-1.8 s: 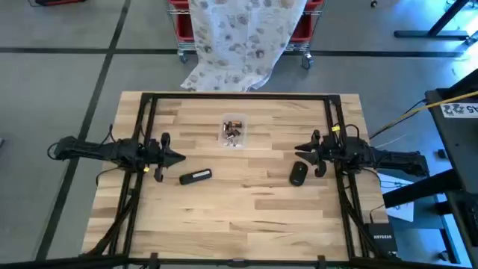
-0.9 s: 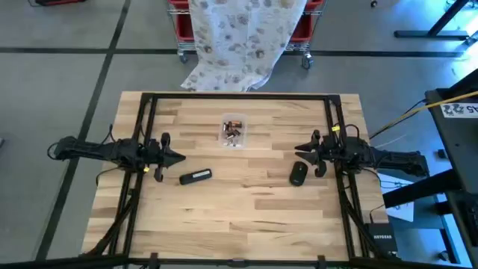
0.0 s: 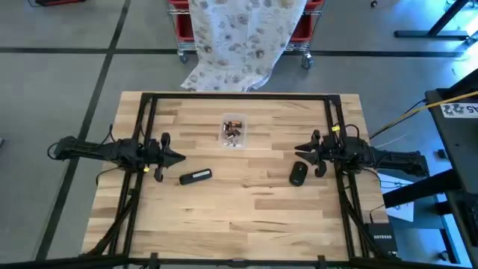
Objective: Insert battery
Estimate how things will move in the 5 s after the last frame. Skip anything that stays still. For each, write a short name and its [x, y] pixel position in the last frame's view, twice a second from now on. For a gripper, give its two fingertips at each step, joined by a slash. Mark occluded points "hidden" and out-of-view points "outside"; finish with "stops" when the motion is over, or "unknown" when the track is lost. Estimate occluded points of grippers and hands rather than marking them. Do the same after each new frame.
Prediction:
black remote control: [196, 176] [196, 176] [196, 176] [196, 176] [196, 176] [196, 176] [196, 176] [198, 176] [209, 174] [224, 180] [236, 185]
black battery cover with white label: [202, 174] [202, 174] [202, 174] [202, 174] [202, 174] [202, 174] [203, 174] [205, 173] [216, 172] [231, 179] [243, 185]
left gripper: [186, 157]/[186, 158] [186, 157]/[186, 158] [185, 153]/[185, 154] [184, 139]/[184, 140] [190, 139]/[190, 144] [192, 161]/[195, 173] [185, 172]/[189, 186] [187, 173]/[190, 183] [200, 171]/[202, 181] [216, 176]/[217, 185] [228, 180]/[228, 190]

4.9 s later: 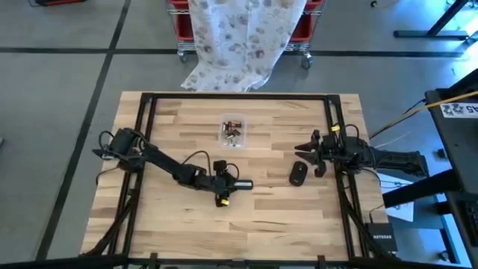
black battery cover with white label: [243, 185] [243, 188] [242, 191] [241, 192] [241, 192] [241, 192] [244, 191] [249, 179] [251, 172] stops
left gripper: [229, 179]/[229, 189] [228, 183]/[228, 192] [227, 186]/[227, 195] [227, 188]/[226, 197] [227, 188]/[226, 197] [227, 188]/[226, 197] [227, 188]/[226, 197] [227, 187]/[226, 197] [222, 184]/[220, 195] [215, 179]/[211, 192] [215, 179]/[211, 193]
right gripper: [294, 147]/[295, 153] [278, 151]/[279, 157] [263, 155]/[263, 161] [242, 180]/[243, 185] [239, 189]/[240, 193] [239, 190]/[240, 194] [244, 188]/[245, 195] [248, 176]/[250, 184] [241, 155]/[242, 162] [228, 131]/[229, 137] [229, 131]/[231, 137]

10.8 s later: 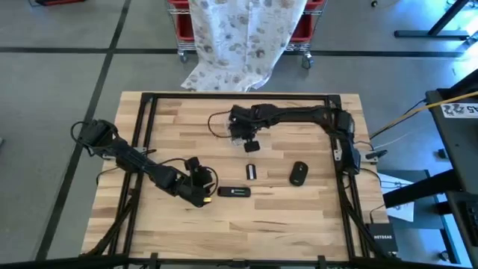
small battery: hidden hidden hidden hidden hidden [195, 185] [205, 182] hidden hidden hidden [218, 179]
left gripper: [214, 183]/[209, 195] [212, 186]/[208, 198] [211, 188]/[208, 200] [198, 197]/[196, 213] [169, 196]/[174, 208] [181, 194]/[185, 201] [185, 182]/[189, 187] [191, 177]/[194, 181] stops
right gripper: [234, 134]/[235, 137] [234, 161]/[235, 164] [234, 188]/[235, 191] [235, 188]/[236, 192] [235, 188]/[236, 192] [235, 188]/[236, 192] [233, 187]/[234, 191] [227, 181]/[228, 186] [224, 176]/[226, 182] [224, 172]/[226, 178] [230, 177]/[232, 183]

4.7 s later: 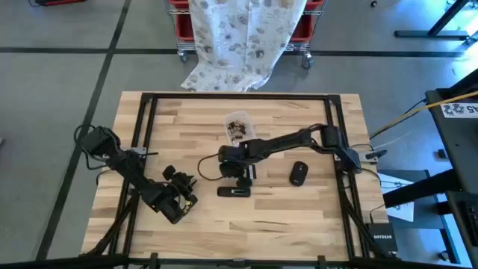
small battery: hidden [218, 179] [218, 179] [218, 179] [218, 179] hidden hidden hidden hidden [238, 190] [238, 191]
left gripper: [193, 176]/[197, 180] [194, 180]/[198, 185] [202, 177]/[205, 183] [211, 173]/[213, 181] [212, 173]/[213, 180] [209, 175]/[210, 181] [207, 176]/[208, 182] stops
right gripper: [225, 171]/[227, 177] [234, 182]/[235, 188] [232, 178]/[234, 184] [227, 172]/[229, 178] [223, 175]/[225, 180] [221, 176]/[224, 182] [222, 178]/[224, 183] [227, 182]/[229, 186] [233, 185]/[235, 189] [238, 188]/[239, 191] [238, 188]/[239, 192]

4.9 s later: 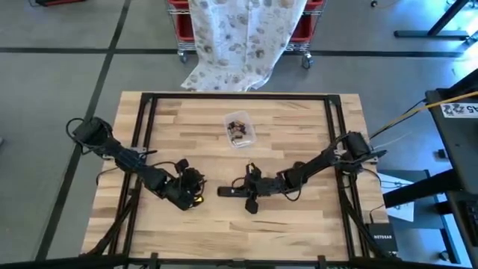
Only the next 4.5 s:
left gripper: [205, 176]/[207, 181] [205, 176]/[207, 181] [208, 177]/[210, 183] [211, 179]/[214, 185] [219, 183]/[218, 195] [225, 188]/[224, 197] stops
right gripper: [238, 188]/[239, 192] [238, 189]/[238, 193] [236, 189]/[237, 192] [235, 189]/[235, 192] [234, 190]/[235, 192] [235, 190]/[236, 192] [239, 190]/[240, 192] [243, 140]/[245, 145] [235, 131]/[238, 136] [236, 134]/[238, 139]

